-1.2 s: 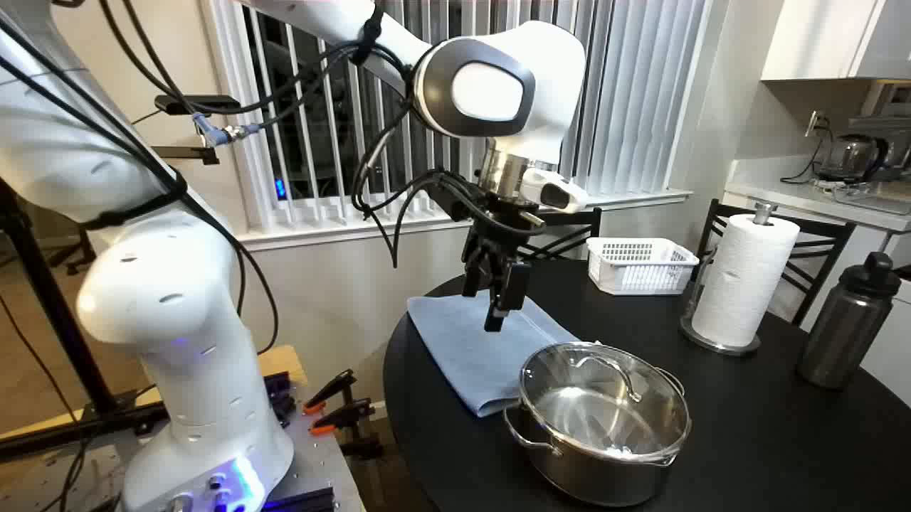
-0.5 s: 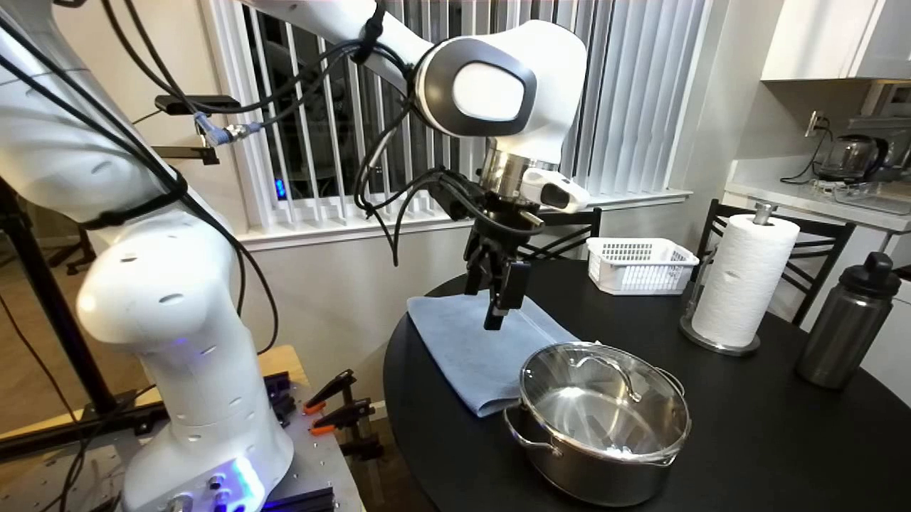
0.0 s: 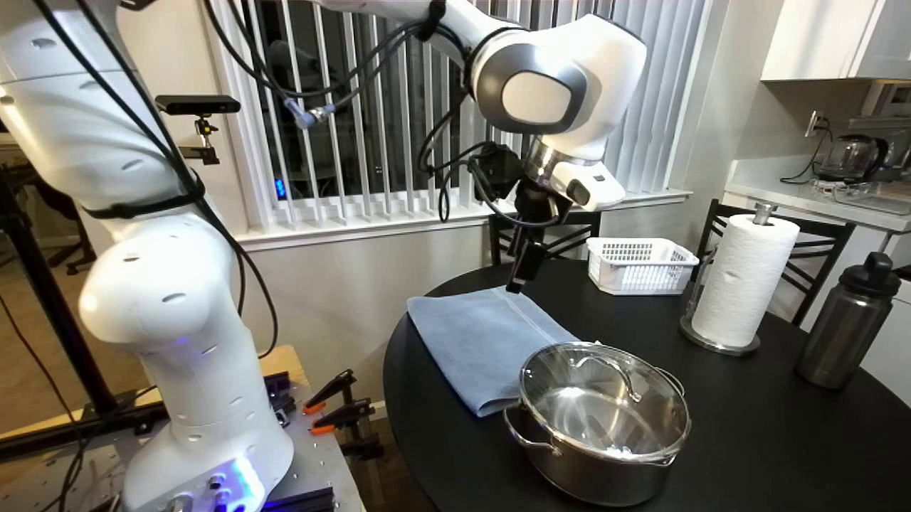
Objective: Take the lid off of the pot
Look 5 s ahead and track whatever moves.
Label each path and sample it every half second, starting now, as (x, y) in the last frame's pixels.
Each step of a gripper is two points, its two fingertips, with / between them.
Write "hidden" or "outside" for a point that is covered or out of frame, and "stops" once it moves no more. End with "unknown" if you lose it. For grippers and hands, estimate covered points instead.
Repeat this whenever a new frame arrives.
gripper: (512, 291)/(514, 259) (559, 312)/(575, 278) (601, 317)/(630, 283) (647, 336)/(686, 300) (604, 371)/(649, 349) (605, 373)/(651, 351) (587, 375)/(628, 354) (611, 375)/(645, 351) (598, 376)/(627, 353) (596, 384)/(618, 366) (606, 384)/(615, 376)

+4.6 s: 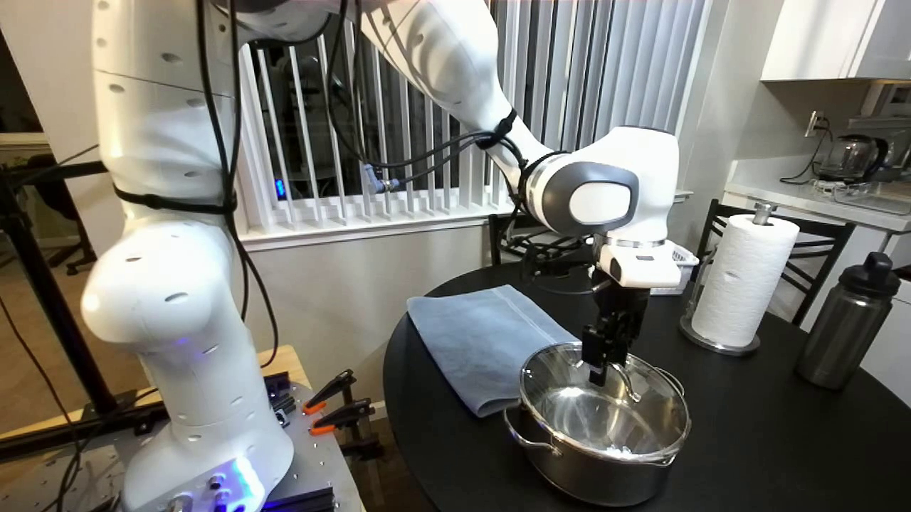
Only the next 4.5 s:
glass pot lid: (605, 398) (603, 400) (595, 384) (578, 341) (561, 297) (504, 298) (510, 334) (512, 344) (506, 343) (503, 344)
gripper: (597, 384)/(617, 368) (608, 383)/(614, 377) (608, 380)/(613, 375) (625, 331)/(631, 326) (564, 285)/(569, 281) (506, 285)/(510, 281) (512, 320)/(516, 317) (516, 331)/(520, 328) (510, 330)/(514, 327) (507, 321)/(517, 313)

